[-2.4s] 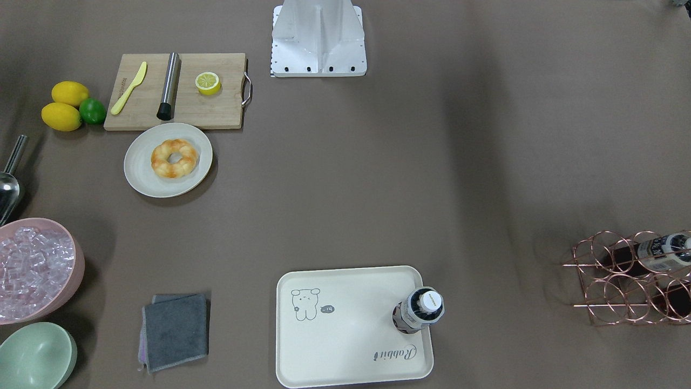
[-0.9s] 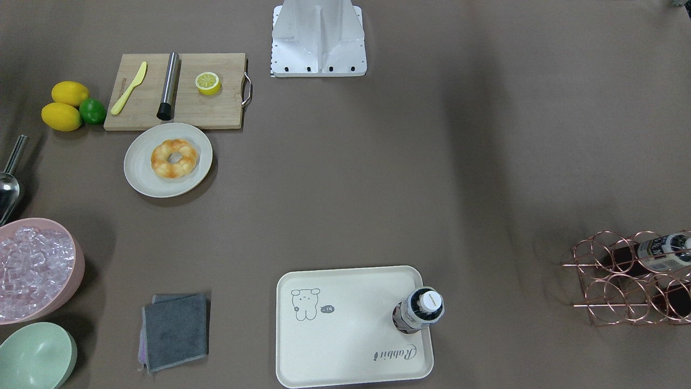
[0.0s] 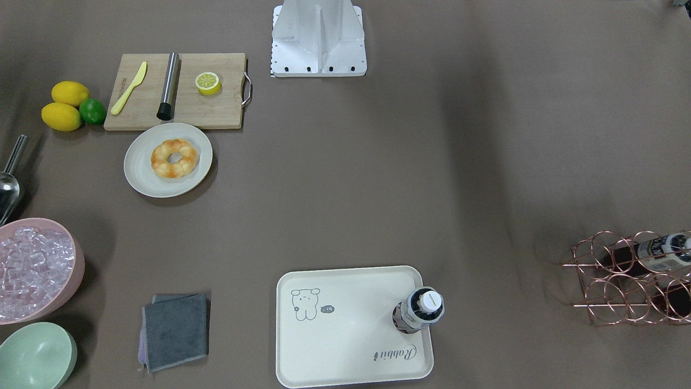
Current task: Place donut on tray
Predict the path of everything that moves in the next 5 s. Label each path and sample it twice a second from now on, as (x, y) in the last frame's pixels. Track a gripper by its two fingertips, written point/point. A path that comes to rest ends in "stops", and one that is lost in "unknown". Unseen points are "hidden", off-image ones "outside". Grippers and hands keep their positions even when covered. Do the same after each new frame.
black robot gripper: outside outside outside outside outside (81, 151)/(79, 147) (101, 155)/(100, 150) (130, 161)/(131, 154) (141, 164)/(144, 157) (139, 164)/(142, 159) (137, 165)/(139, 161)

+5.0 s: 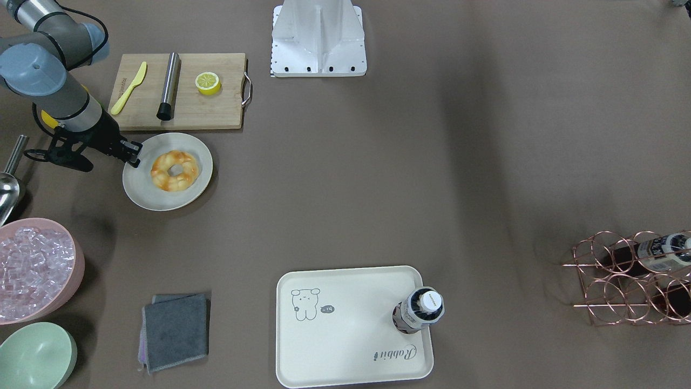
glazed donut: (175, 171) (197, 178) (220, 185) (255, 218) (293, 255) (323, 286) (329, 299) (336, 313) (340, 322) stops
round white plate: (167, 172) (190, 178) (212, 185) (248, 218) (286, 255) (317, 286) (323, 299) (329, 313) (334, 322) stops
black robot gripper: (137, 165)/(139, 161) (156, 167)/(158, 164) (176, 169)/(177, 166) (212, 199)/(213, 195) (251, 232)/(253, 228) (283, 260)/(285, 256) (294, 271)/(294, 268) (305, 283)/(303, 280) (300, 283)/(298, 280) (262, 258)/(262, 251) (230, 237)/(232, 228)

